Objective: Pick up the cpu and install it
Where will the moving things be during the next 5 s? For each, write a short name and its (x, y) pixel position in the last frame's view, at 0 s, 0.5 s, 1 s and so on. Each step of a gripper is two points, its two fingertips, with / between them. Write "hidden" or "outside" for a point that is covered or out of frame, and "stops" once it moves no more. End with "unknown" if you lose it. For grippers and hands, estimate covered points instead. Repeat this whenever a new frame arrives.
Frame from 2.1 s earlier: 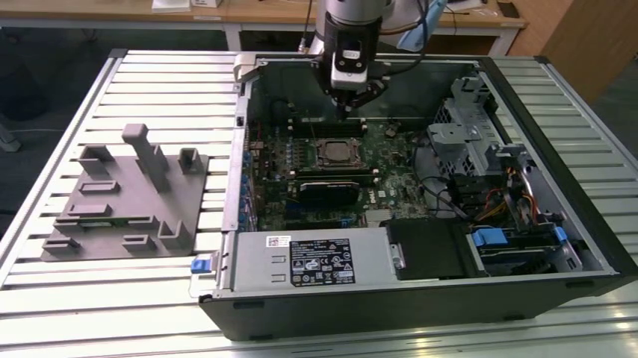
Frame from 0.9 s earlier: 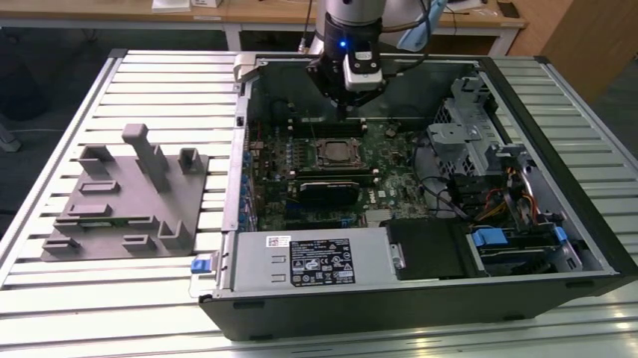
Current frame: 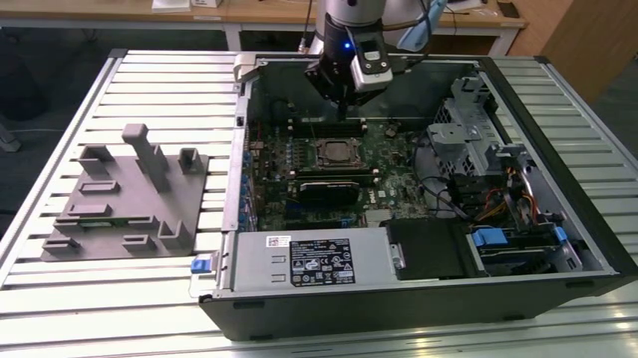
gripper: (341, 123)/(341, 123) (341, 123)/(341, 123) (341, 123)/(341, 123) (341, 123)/(340, 123) (334, 123)/(334, 123) (325, 124)/(325, 124) (320, 124)/(320, 124) (314, 125)/(314, 125) (309, 126)/(309, 126) (306, 127)/(305, 127) (304, 127)/(304, 127)

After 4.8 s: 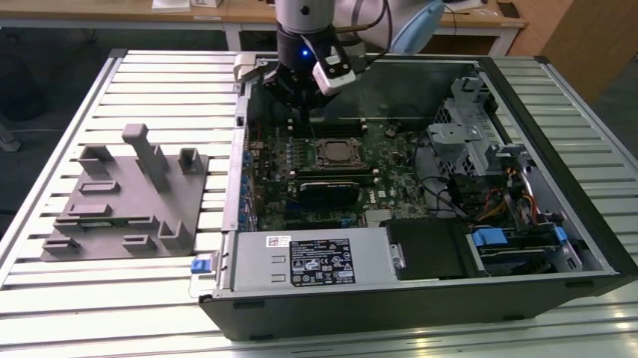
metal CPU socket lever: (313, 130) (313, 130) (313, 130) (318, 131) (323, 131) (328, 132) stops
gripper: (305, 127)/(304, 127) (303, 126)/(303, 126) (302, 123)/(301, 123) (302, 122)/(302, 122) (306, 121)/(306, 121) (315, 120)/(314, 120) (324, 121)/(323, 121) (323, 119)/(323, 119) (324, 121)/(323, 121) stops

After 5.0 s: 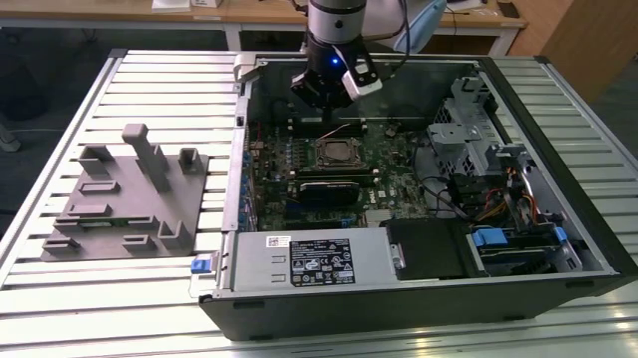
gripper: (326, 125)/(326, 125) (328, 128)/(327, 128) (328, 130)/(328, 130) (328, 131)/(328, 131) (329, 131)/(329, 131) (330, 131)/(330, 131) (333, 131)/(333, 131) (335, 131)/(334, 131) (337, 132)/(336, 132) stops

